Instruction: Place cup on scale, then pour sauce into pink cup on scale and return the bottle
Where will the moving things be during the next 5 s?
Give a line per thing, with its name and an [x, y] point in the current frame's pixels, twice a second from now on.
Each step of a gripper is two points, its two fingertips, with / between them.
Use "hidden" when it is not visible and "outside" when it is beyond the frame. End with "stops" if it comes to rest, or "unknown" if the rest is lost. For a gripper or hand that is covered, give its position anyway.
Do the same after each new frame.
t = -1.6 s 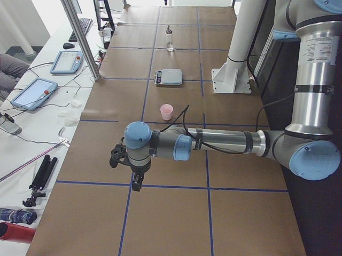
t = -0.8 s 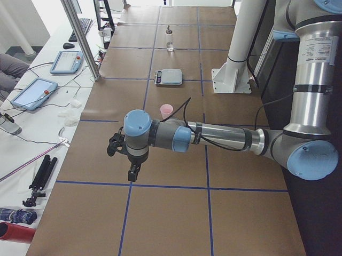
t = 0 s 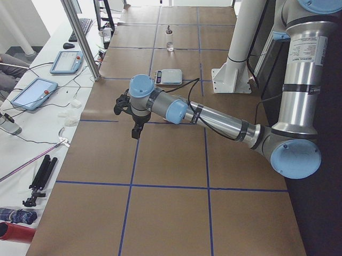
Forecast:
pink cup: hidden hidden [167, 112] [167, 112] [167, 112] [167, 112] [168, 110] [167, 94] [166, 79] [167, 75] [168, 70]
robot's left gripper: [138, 136]/[145, 120] [153, 115]/[155, 100] [163, 115]/[162, 103] [169, 118]/[166, 107] [169, 121]/[167, 110] [170, 121]/[168, 111] [170, 116]/[170, 115] [172, 101]/[172, 101] [168, 77]/[168, 77] [171, 70]/[171, 70] [171, 70]/[171, 70]

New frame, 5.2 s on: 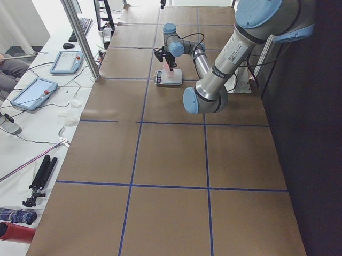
robot's left gripper: [172, 71]/[172, 71] [173, 70]/[172, 70] [177, 69]/[172, 61] [169, 66]/[165, 56] [163, 75]/[163, 64] [155, 89]/[159, 78] [147, 101]/[155, 92] [138, 111]/[147, 101] [132, 117]/[141, 108] [131, 123]/[140, 113] [130, 125]/[140, 116]
robot's right gripper: [163, 8]/[164, 5] [165, 11]/[167, 8] [170, 16]/[172, 12] [177, 22]/[178, 17] [179, 25]/[179, 20] [178, 28]/[178, 23] [175, 33]/[174, 27] [176, 36]/[175, 30] [175, 39]/[174, 33] [174, 41]/[173, 35] [173, 43]/[172, 36]

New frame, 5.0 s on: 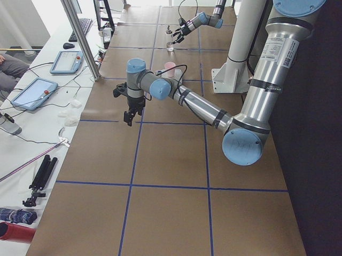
clear glass sauce bottle: [169, 41] [169, 41] [169, 41] [169, 41] [169, 38] [168, 36] [166, 34] [164, 32] [163, 33] [162, 34] [162, 37]
robot's left gripper: [130, 125]/[140, 116] [130, 125]/[139, 115] [130, 124]/[139, 114] [130, 123]/[140, 113] [131, 123]/[141, 113] [131, 122]/[141, 112] [132, 121]/[142, 112] [132, 123]/[142, 113] [129, 129]/[140, 119] [126, 150]/[139, 139] [133, 177]/[145, 162]
robot's right gripper: [173, 43]/[172, 36] [172, 46]/[171, 39] [171, 45]/[170, 39] [170, 44]/[169, 38] [169, 44]/[168, 37] [166, 39]/[165, 35] [165, 36]/[164, 31] [163, 36]/[162, 30] [163, 39]/[160, 32] [161, 41]/[159, 33] [160, 41]/[158, 32]

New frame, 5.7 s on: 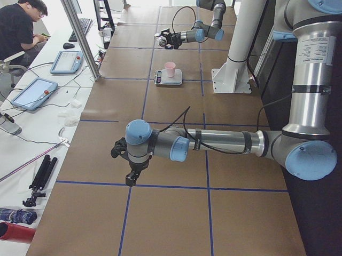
clear glass sauce bottle: [162, 40] [163, 42] [164, 44] [165, 46] stops

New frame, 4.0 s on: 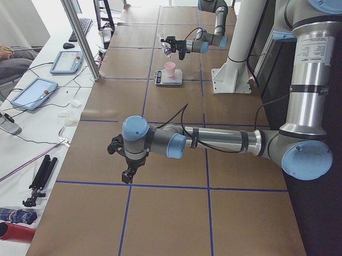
clear glass sauce bottle: [166, 47] [166, 47] [166, 47] [166, 47] [166, 45] [166, 42] [166, 40] [166, 37] stops
robot's right gripper: [162, 46]/[161, 40] [162, 47]/[161, 41] [163, 47]/[162, 41] [163, 48]/[162, 41] [163, 51]/[162, 42] [163, 48]/[162, 39] [164, 42]/[163, 34] [165, 41]/[165, 35] [166, 39]/[167, 34] [167, 40]/[167, 35] [167, 41]/[168, 37]

